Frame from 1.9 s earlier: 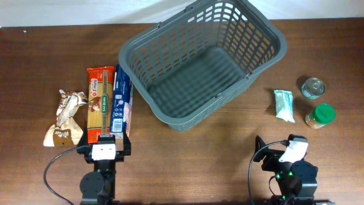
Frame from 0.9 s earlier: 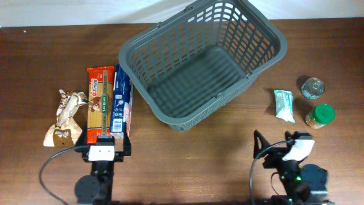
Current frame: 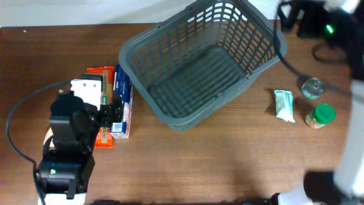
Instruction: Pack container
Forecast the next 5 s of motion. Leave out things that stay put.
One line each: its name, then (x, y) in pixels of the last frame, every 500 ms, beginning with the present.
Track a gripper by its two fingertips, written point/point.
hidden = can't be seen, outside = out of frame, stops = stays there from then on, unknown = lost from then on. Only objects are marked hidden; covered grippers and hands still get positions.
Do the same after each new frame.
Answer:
grey plastic basket: (202, 63) (202, 63) (202, 63) (204, 57) (208, 51) (211, 45) (214, 40) stops
left gripper: (74, 100)/(118, 97) (85, 114)/(123, 109) (90, 118)/(125, 116) (90, 118)/(125, 116) (90, 118)/(125, 116) (90, 118)/(125, 116) (90, 118)/(125, 116) (93, 114)/(127, 112) (103, 109)/(133, 108) (111, 107)/(133, 108) (115, 85)/(131, 88)
right gripper: (281, 13)/(287, 30) (254, 19)/(272, 33) (259, 30)/(281, 39) (268, 41)/(286, 48) (276, 51)/(291, 56) (275, 53)/(290, 58) (274, 52)/(290, 58) (295, 40)/(318, 51) outside outside outside

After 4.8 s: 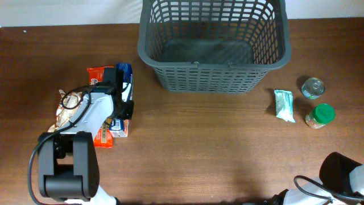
blue tissue multipack: (122, 100) hidden hidden (224, 18) (212, 41) (209, 44) (206, 48) stops
orange spaghetti packet: (100, 107) (100, 107) (100, 107) (100, 107) (100, 107) (100, 107) (100, 107) (100, 107) (100, 107) (100, 107) (111, 53)
left gripper: (114, 106)/(131, 108) (116, 53)/(132, 58) (118, 0)/(133, 7) (208, 13)/(211, 32) (208, 34)/(208, 51) (153, 54)/(166, 65) (99, 75)/(123, 78) (83, 95)/(112, 95) (87, 103)/(115, 103) (90, 100)/(109, 100) (108, 47)/(123, 55)

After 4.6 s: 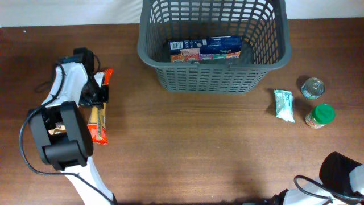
orange spaghetti packet: (100, 106) (115, 33) (183, 19) (214, 43) (213, 55) (210, 60) (208, 63) stops
crumpled beige and brown bag: (67, 120) (67, 120) (67, 120) (67, 120) (67, 120) (67, 120) (67, 120) (67, 120) (68, 119) (71, 113) (96, 62)
left gripper: (91, 99)/(106, 99) (114, 28)/(129, 38) (188, 15)/(190, 32) (224, 37)/(223, 53) (173, 46)/(181, 56) (93, 46)/(115, 49) (51, 72)/(79, 72) (54, 104)/(77, 104) (60, 107)/(77, 108) (65, 101)/(78, 104) (91, 51)/(102, 56)

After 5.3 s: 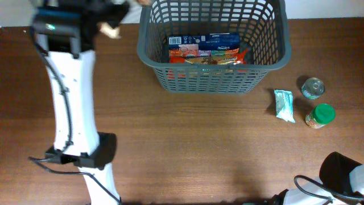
crumpled beige and brown bag: (119, 14) (210, 23) (221, 39) (223, 56) (214, 68) stops
left gripper: (117, 5)/(126, 11) (213, 18)/(217, 28) (225, 32)/(231, 43) (219, 36)/(229, 48) (130, 12)/(155, 17) (71, 34)/(104, 35) stops
right gripper: outside outside outside outside outside outside outside (314, 94)/(341, 115) (310, 100)/(335, 120) (310, 102)/(333, 123) (311, 104)/(331, 124)

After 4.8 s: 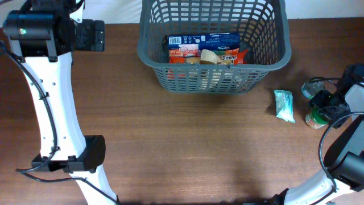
jar with green lid: (320, 116) (319, 116) (321, 111) (314, 48) (278, 36) (245, 43) (239, 54) (245, 56) stops
right gripper: (311, 104)/(332, 125) (312, 105)/(329, 122) (316, 100)/(332, 116) (313, 39)/(323, 59) (274, 27)/(284, 46) (238, 36)/(251, 50) (234, 41)/(254, 52) (317, 23)/(339, 47) (329, 36)/(351, 61) (317, 59)/(339, 79) (305, 81)/(326, 98)

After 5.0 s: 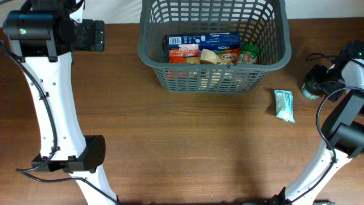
small tin can: (313, 88) (313, 89) (314, 90) (322, 72) (333, 43) hidden hidden (226, 57) stops
right gripper: (305, 81)/(326, 98) (306, 83)/(324, 97) (307, 83)/(323, 97) (315, 65)/(330, 79) (326, 35)/(342, 49) (259, 31)/(273, 44) (217, 36)/(234, 47) (233, 33)/(257, 44) outside (294, 72)/(320, 86) (284, 80)/(310, 92)

